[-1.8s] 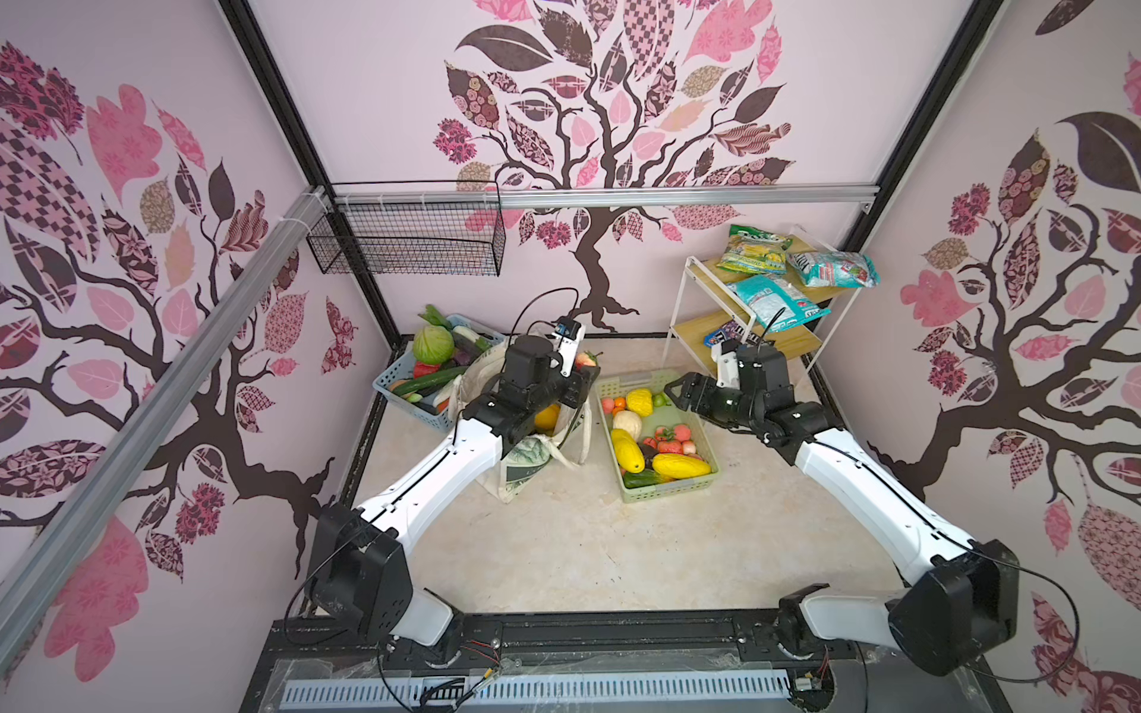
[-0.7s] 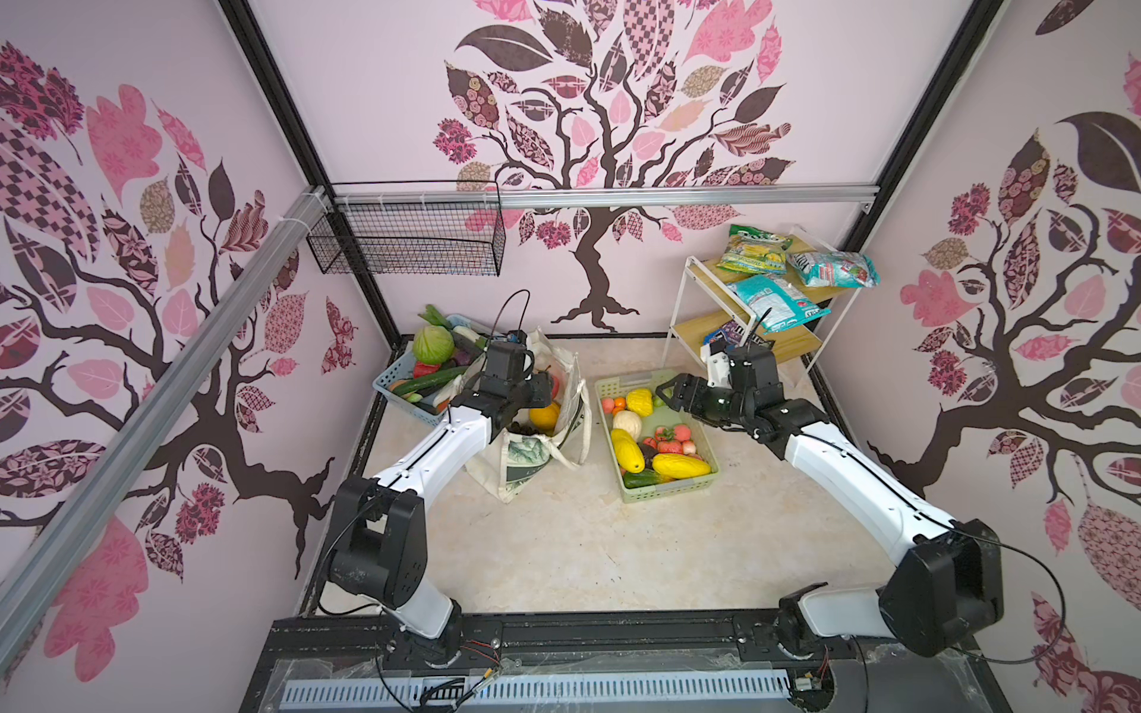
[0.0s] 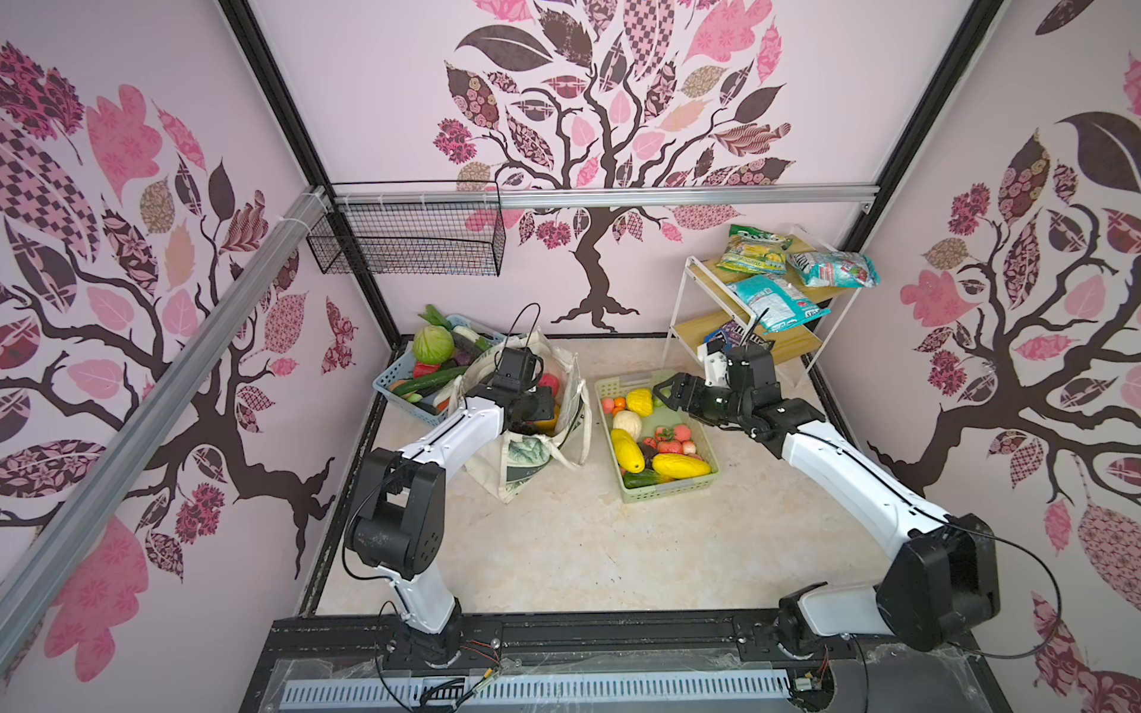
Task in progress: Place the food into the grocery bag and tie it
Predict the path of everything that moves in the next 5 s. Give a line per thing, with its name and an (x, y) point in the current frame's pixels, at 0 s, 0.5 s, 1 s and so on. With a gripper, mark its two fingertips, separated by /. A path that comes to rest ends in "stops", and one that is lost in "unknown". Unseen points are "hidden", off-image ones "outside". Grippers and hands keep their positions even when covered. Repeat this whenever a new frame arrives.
robot's left gripper: (527, 403)/(549, 401) (523, 413)/(551, 411) (525, 389)/(556, 385) (543, 375)/(578, 380) (560, 406)/(585, 416) (578, 421)/(578, 421) (598, 402)/(599, 402) (583, 377)/(611, 380) (487, 337)/(522, 332) (397, 360)/(439, 341) (406, 375)/(442, 357)
robot's right gripper: (654, 389)/(678, 401) (654, 393)/(678, 404) (654, 392)/(678, 404) (655, 391)/(679, 402) (656, 392)/(679, 402) (656, 392)/(679, 402) (656, 396)/(679, 406) (656, 400)/(679, 410) (653, 401)/(676, 409) (645, 414)/(668, 420) (636, 422)/(660, 426)

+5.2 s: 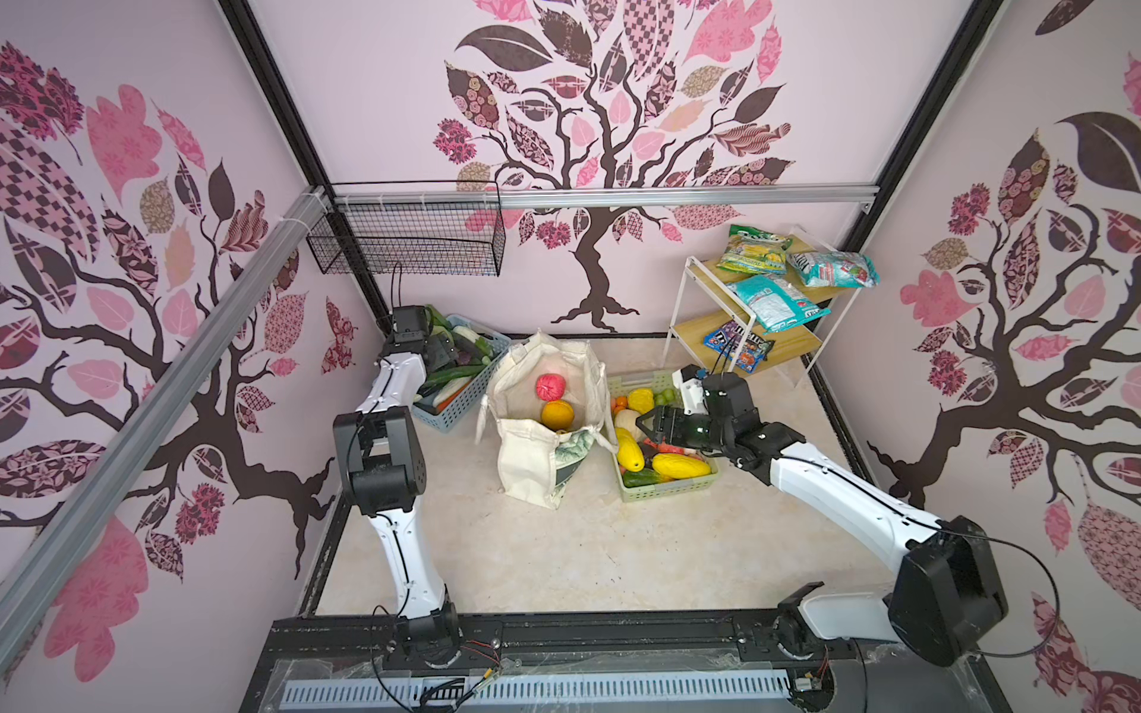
green cabbage: (431, 344) (431, 344) (431, 344) (431, 343) (429, 342) (424, 339) (435, 338) (490, 344) (549, 372) (558, 403) (561, 412)
robot's left gripper: (404, 364)/(439, 346) (408, 345)/(442, 331) (408, 343)/(439, 330) (412, 343)/(435, 334) (406, 346)/(427, 337) (402, 339)/(422, 329) (418, 341)/(438, 328) (467, 344)/(487, 332) (533, 368)/(555, 362) (539, 396)/(562, 393) (535, 411)/(566, 407)

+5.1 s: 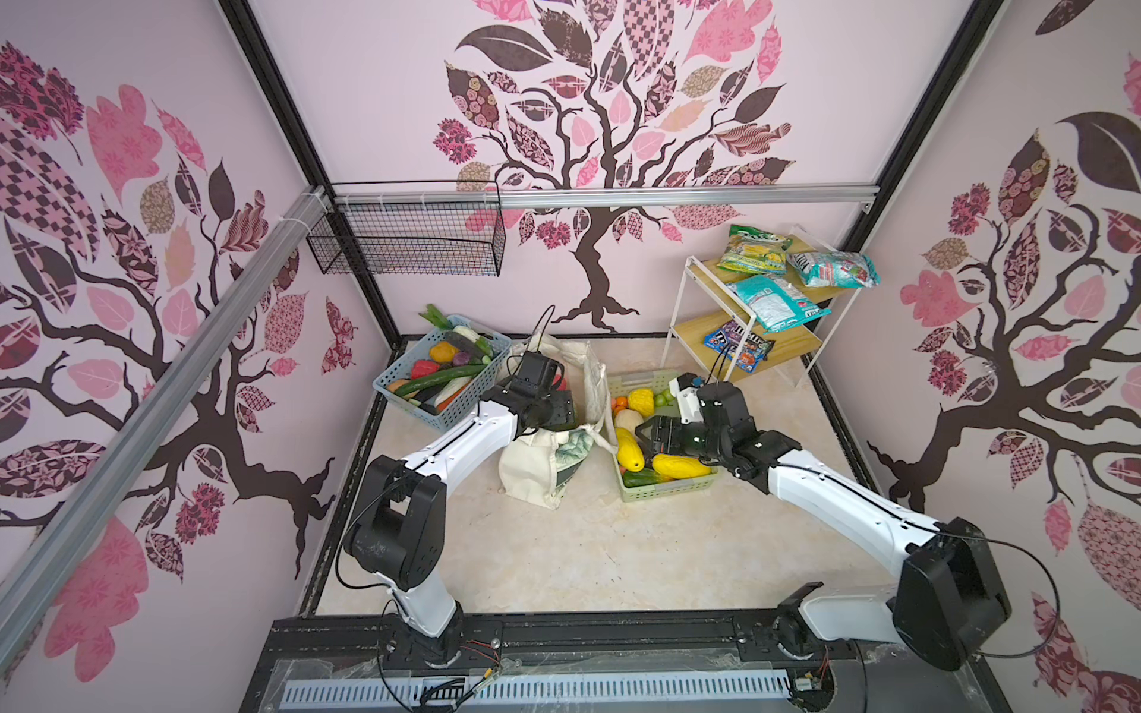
robot's left gripper: (534, 411)/(567, 407) (534, 404)/(571, 399) (532, 374)/(570, 365) (468, 360)/(500, 346) (452, 415)/(470, 399) (473, 434)/(489, 421) (473, 436)/(487, 420) (480, 448)/(492, 433) (485, 435)/(493, 422) (494, 450)/(505, 436) (486, 431)/(488, 428)

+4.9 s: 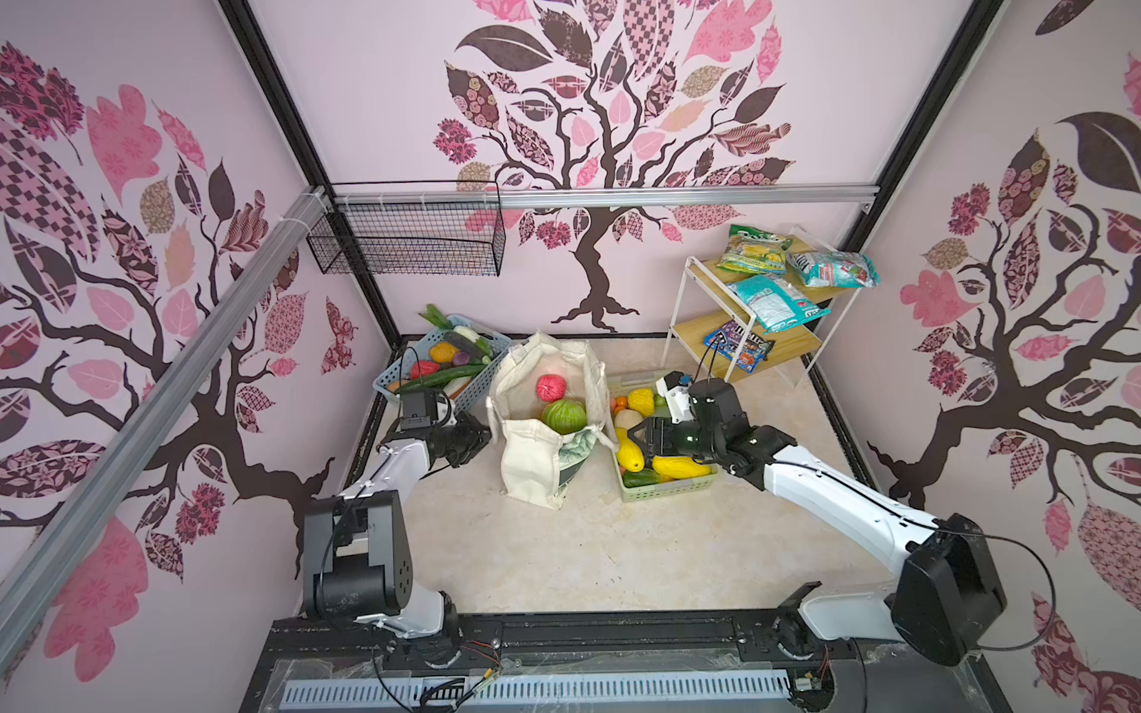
green cabbage: (563, 415) (562, 415) (560, 415) (560, 415) (560, 415) (563, 417) (558, 419) (553, 426) (550, 435) (546, 440) (536, 440)
cream canvas tote bag: (547, 421) (546, 421) (544, 421) (544, 421) (544, 421) (545, 419) (544, 419) (544, 427) (544, 436) stops
robot's left gripper: (489, 435)/(492, 431) (450, 424)/(451, 423) (448, 429)/(449, 428) (446, 425)/(447, 424) (446, 425)/(447, 424) (440, 415)/(441, 414) (428, 358)/(429, 357) (486, 330)/(488, 330) (521, 332)/(523, 331) (537, 341)/(539, 341) (536, 349)/(554, 348)
robot's right gripper: (627, 434)/(647, 435) (622, 435)/(642, 436) (605, 417)/(625, 417) (604, 430)/(620, 429) (602, 428)/(610, 428) (608, 424)/(613, 424) (629, 383)/(633, 383) (597, 337)/(601, 337) (544, 361)/(547, 359) (535, 363)/(537, 361) (535, 360)/(537, 358)

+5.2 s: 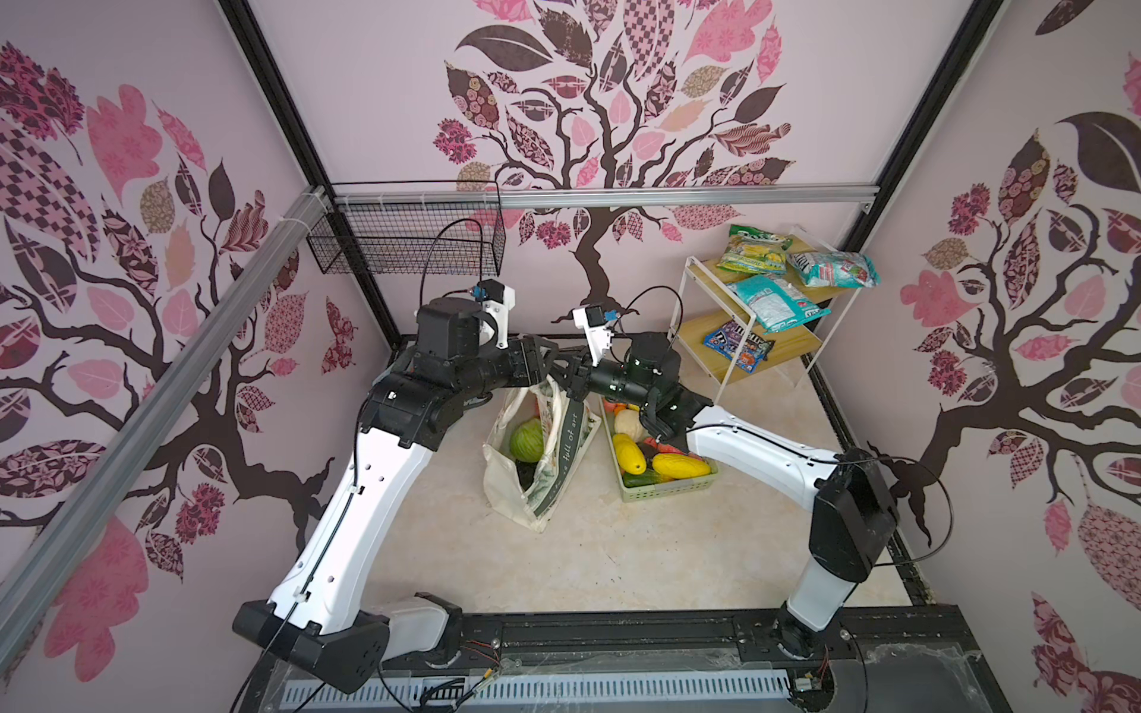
robot's left gripper: (530, 349)/(554, 347) (492, 349)/(521, 342) (503, 347)/(531, 337) (497, 359)/(525, 347) (508, 357)/(529, 346) (521, 351)/(524, 349) stops
robot's right gripper: (535, 359)/(537, 357) (534, 360)/(536, 358) (525, 370)/(527, 368) (529, 366)/(532, 364) (518, 374)/(522, 370) (514, 384)/(524, 373) (554, 394)/(570, 378) (557, 414)/(567, 399) (529, 426)/(535, 404) (503, 421)/(507, 395) (489, 414)/(492, 399)

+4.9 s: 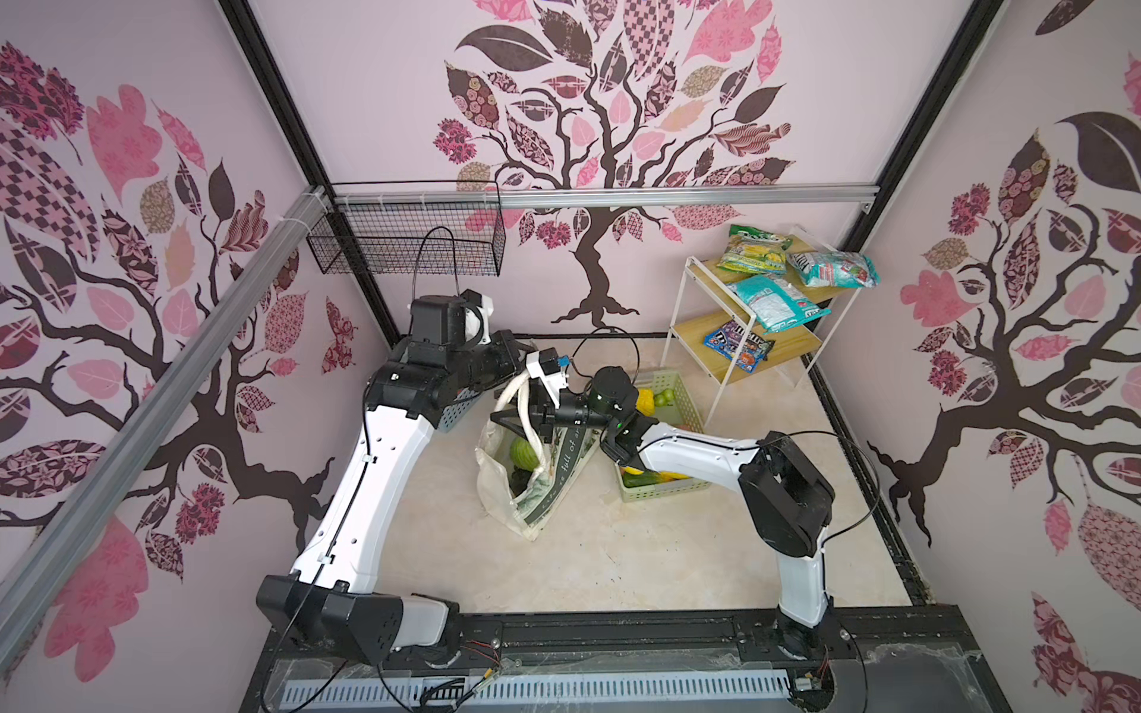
green cabbage: (526, 453) (524, 451) (551, 428) hidden hidden hidden hidden hidden hidden hidden hidden
cream canvas tote bag: (533, 453) (531, 449) (551, 430) (553, 435) (549, 442) stops
robot's left gripper: (528, 352)/(530, 351) (503, 350)/(505, 349) (473, 377)/(474, 376) (463, 411)/(464, 409) (451, 424)/(452, 422) (458, 425)/(459, 423) (434, 407)/(448, 394) (400, 412)/(436, 383) (408, 437)/(453, 425) (431, 432)/(473, 425) (431, 429)/(472, 422)
robot's right gripper: (490, 417)/(494, 396) (501, 408)/(503, 405) (559, 394)/(562, 393) (602, 397)/(604, 398) (613, 409)/(615, 410) (619, 405)/(621, 406) (633, 370)/(640, 371) (644, 368)/(679, 374) (686, 413)/(726, 421) (731, 430)/(774, 442) (737, 429)/(780, 439)

